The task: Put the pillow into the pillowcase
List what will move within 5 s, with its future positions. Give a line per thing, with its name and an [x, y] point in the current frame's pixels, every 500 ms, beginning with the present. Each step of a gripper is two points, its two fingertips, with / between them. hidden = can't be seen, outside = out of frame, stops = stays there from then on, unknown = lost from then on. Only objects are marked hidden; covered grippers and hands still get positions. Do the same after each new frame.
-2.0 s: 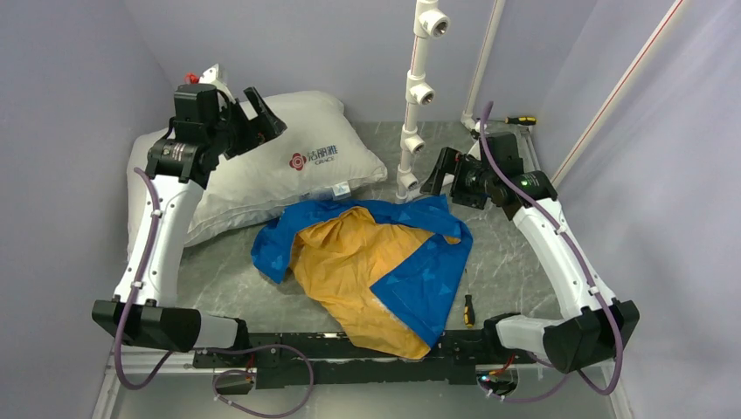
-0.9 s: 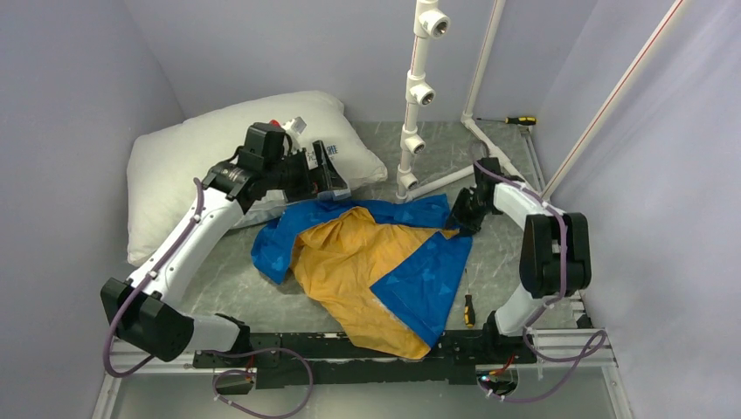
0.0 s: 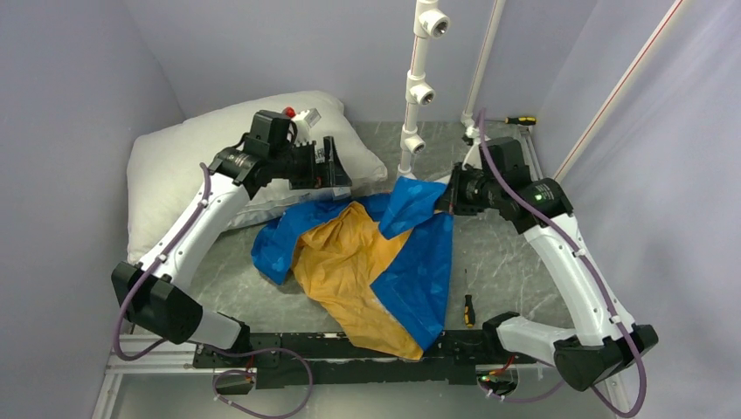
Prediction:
blue and yellow pillowcase: [365, 260] [370, 262] [375, 263] [368, 258] [351, 247] [347, 244] stops
robot's left gripper: [324, 185]/[351, 183] [311, 225]/[342, 224] [288, 250]/[318, 255] [311, 214]/[311, 214] [268, 180]/[268, 180] [272, 173]/[272, 173] [273, 175]/[273, 175] [273, 181]/[273, 181] [270, 185]/[270, 185] stops
robot's right gripper: [438, 206]/[438, 206] [499, 213]/[509, 219] [471, 218]/[501, 236] [437, 253]/[466, 269] [418, 271]/[441, 277] [414, 260]/[437, 262] [379, 283]/[405, 269] [389, 278]/[389, 278] [412, 273]/[428, 269] [386, 309]/[409, 288] [416, 288]/[416, 288]

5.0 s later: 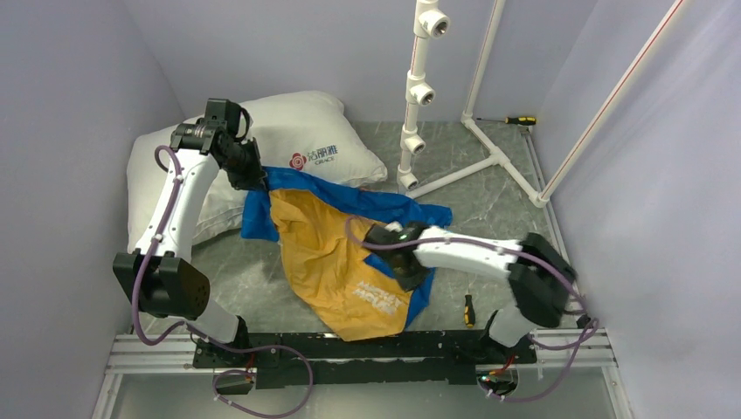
blue and yellow pillowcase: [344, 245] [342, 242] [344, 244] [356, 237] [369, 231] [383, 239] [377, 229] [332, 211] [286, 192] [244, 178] [231, 197]
robot's left gripper: [266, 188]/[266, 188] [254, 179]/[254, 179] [255, 176]/[255, 176] [259, 176]/[259, 176] [244, 178]/[258, 172] [262, 160]/[292, 153] [386, 156]/[403, 168] [434, 174]/[439, 179] [301, 105]/[301, 105] [108, 13]/[108, 13] [98, 55]/[98, 55]
robot's right gripper: [417, 286]/[417, 286] [452, 287]/[472, 296] [428, 251]/[461, 259] [435, 255]/[435, 255] [533, 216]/[534, 216] [517, 133]/[517, 133] [473, 120]/[473, 120] [425, 132]/[425, 132] [396, 135]/[413, 134] [325, 173]/[354, 165] [319, 156]/[348, 150]

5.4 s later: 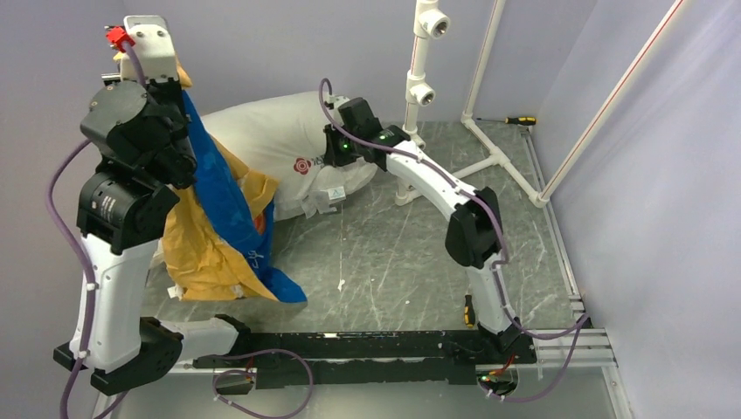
white pillow: [251, 169] [275, 206] [271, 217] [265, 238] [273, 244] [284, 244] [296, 245] [308, 246] [319, 247] [331, 248] [342, 248]
blue and yellow pillowcase: [220, 213] [206, 226] [197, 218] [190, 212] [194, 208] [202, 204] [209, 200] [216, 196] [223, 193] [231, 189] [238, 185]
robot's left gripper: [145, 79]/[145, 79] [140, 65]/[140, 65] [142, 28]/[142, 28] [142, 20]/[142, 20] [148, 37]/[148, 37] [168, 48]/[168, 48] [157, 38]/[157, 38] [195, 75]/[195, 75] [190, 93]/[190, 93] [144, 96]/[160, 95] [167, 142]/[212, 138]
robot's right gripper: [325, 162]/[326, 161] [319, 205]/[319, 205] [314, 214]/[315, 214] [298, 248]/[299, 248] [366, 223]/[367, 223] [491, 223]/[491, 224] [490, 187]/[527, 199] [358, 185]/[390, 174] [318, 215]/[318, 215] [298, 97]/[298, 97] [321, 104]/[348, 110]

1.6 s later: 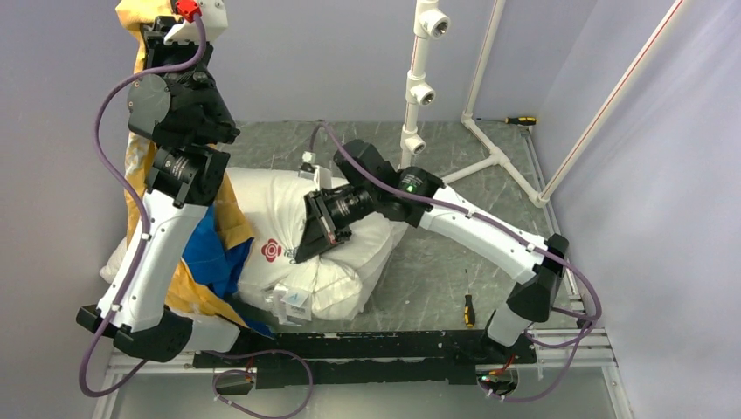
white pillow: [264, 243] [276, 244] [287, 245] [299, 245] [310, 246] [322, 247] [333, 248] [345, 248] [356, 249] [368, 250] [379, 251]
blue and yellow pillowcase: [189, 211] [196, 207] [203, 203] [211, 199] [218, 195] [225, 192] [232, 188] [240, 184] [247, 180] [254, 177] [262, 173]
white pipe stand: [417, 104] [418, 104] [420, 105] [422, 105] [423, 105] [425, 105] [427, 106] [428, 106] stops
robot's left gripper: [146, 23]/[146, 23] [151, 41]/[151, 41] [168, 47]/[168, 47] [164, 43]/[164, 43] [196, 84]/[196, 84] [184, 90]/[184, 90] [128, 101]/[174, 100] [200, 157]/[242, 153] [312, 215]/[340, 216] [307, 210]/[307, 210] [264, 31]/[264, 31]
robot's right gripper: [298, 259]/[298, 259] [400, 216]/[401, 217] [506, 216]/[507, 216] [472, 176]/[514, 185] [332, 206]/[360, 192] [310, 187]/[311, 187] [294, 87]/[295, 87] [323, 116]/[350, 122] [331, 140]/[356, 145] [336, 155]/[361, 159] [338, 172]/[361, 176]

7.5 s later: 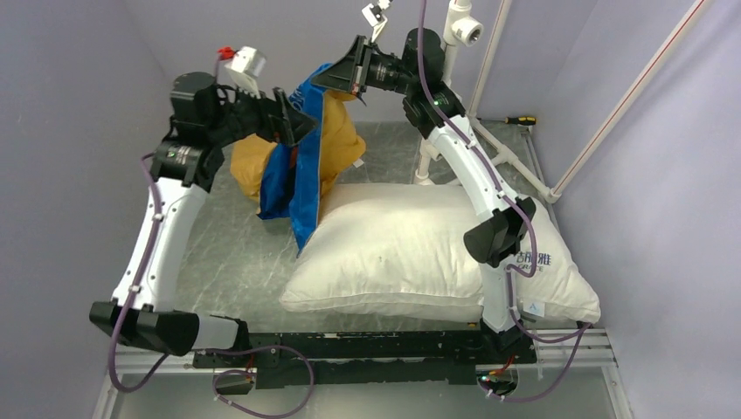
blue and yellow pillowcase: [298, 154] [296, 156] [295, 159] [294, 161] [293, 163] [291, 165] [290, 168] [290, 170] [290, 173] stops
robot's left gripper: [292, 110]/[318, 121] [313, 77]/[313, 77] [261, 25]/[261, 25] [233, 41]/[233, 41] [235, 41]/[235, 41] [231, 41]/[231, 41] [246, 94]/[246, 94] [200, 164]/[235, 160] [271, 141]/[302, 143] [314, 191]/[337, 196] [310, 241]/[310, 241]
robot's right gripper: [311, 80]/[311, 80] [309, 81]/[322, 84] [289, 118]/[311, 113] [309, 116]/[323, 111] [256, 152]/[272, 138] [264, 149]/[264, 149] [333, 74]/[334, 74] [391, 177]/[391, 177] [397, 205]/[397, 205] [403, 238]/[403, 238] [405, 242]/[405, 242]

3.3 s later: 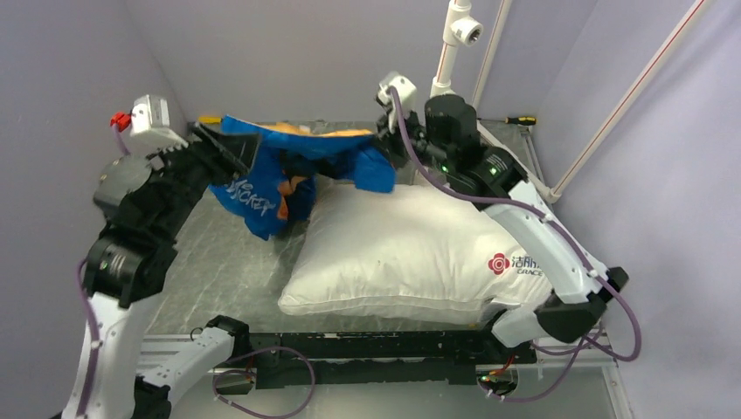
blue and yellow pillowcase: [289, 169] [290, 172] [290, 174] [291, 177] [291, 180] [291, 182] [292, 185] [292, 188] [293, 190] stops
robot's left gripper: [238, 138]/[260, 132] [208, 158]/[246, 155] [306, 171]/[330, 173] [317, 229]/[330, 232] [305, 263]/[305, 263] [272, 207]/[301, 212] [332, 177]/[353, 186] [339, 171]/[339, 171] [317, 156]/[343, 169] [340, 172]/[359, 187] [334, 185]/[350, 199]
robot's right gripper: [370, 140]/[370, 140] [395, 190]/[396, 190] [400, 225]/[400, 225] [405, 240]/[405, 240] [403, 245]/[403, 245] [409, 246]/[410, 246] stops

